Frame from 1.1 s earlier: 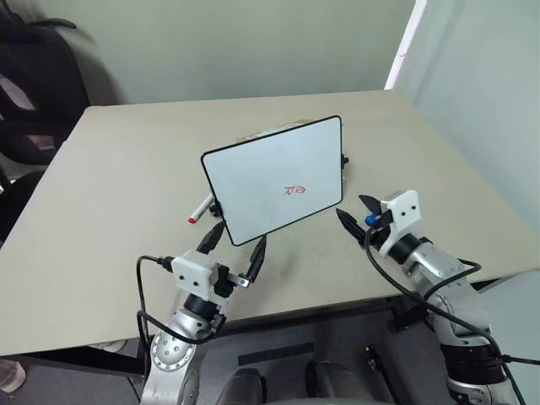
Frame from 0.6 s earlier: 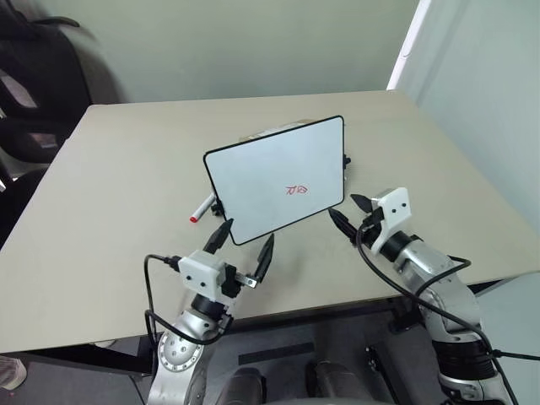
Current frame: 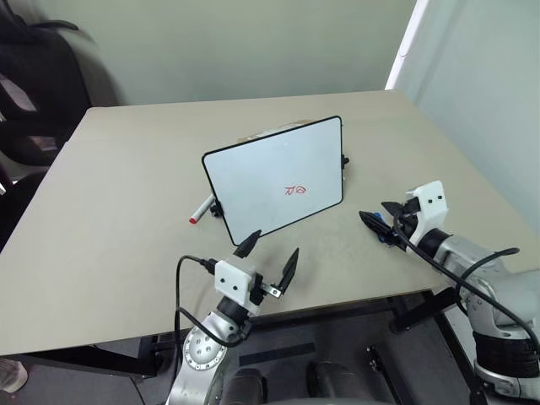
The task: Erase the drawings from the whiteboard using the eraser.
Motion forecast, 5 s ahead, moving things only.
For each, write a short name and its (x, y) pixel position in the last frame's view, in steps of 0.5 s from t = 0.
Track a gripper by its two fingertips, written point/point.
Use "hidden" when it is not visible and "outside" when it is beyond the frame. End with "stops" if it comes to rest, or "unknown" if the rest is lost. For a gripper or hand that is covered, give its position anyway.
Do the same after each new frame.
blue whiteboard eraser: (381, 228) (381, 228) (381, 228) (375, 220) (341, 192) (310, 196) (307, 187) (301, 175) (297, 172) (296, 182) (298, 200)
left gripper: (261, 230)/(299, 247) (253, 230)/(290, 245) (251, 230)/(287, 244) (251, 231)/(287, 245) (250, 232)/(286, 246) (249, 232)/(284, 246) (247, 231)/(283, 246) stops
right gripper: (359, 211)/(381, 202) (366, 220)/(386, 211) (370, 230)/(387, 219) (370, 221)/(378, 216) (337, 195)/(345, 189) (306, 199)/(314, 194) (303, 190)/(311, 184) (298, 178)/(305, 172) (294, 176)/(301, 170) (293, 185)/(300, 179) (295, 203)/(302, 197)

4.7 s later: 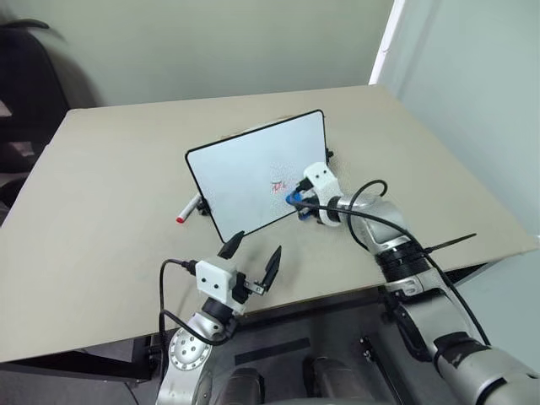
blue whiteboard eraser: (299, 205) (298, 197) (292, 196) (290, 197) (289, 198) (287, 204) (281, 196) (279, 195) (278, 179) (307, 195) (357, 215)
right gripper: (295, 208)/(303, 202) (294, 199)/(302, 193) (289, 199)/(296, 193) (287, 200)/(295, 194) (285, 201)/(293, 196) (284, 207)/(292, 201) (279, 199)/(286, 193) (276, 198)/(283, 192) (276, 182)/(283, 176) (305, 198)/(312, 192) (353, 217)/(362, 212)

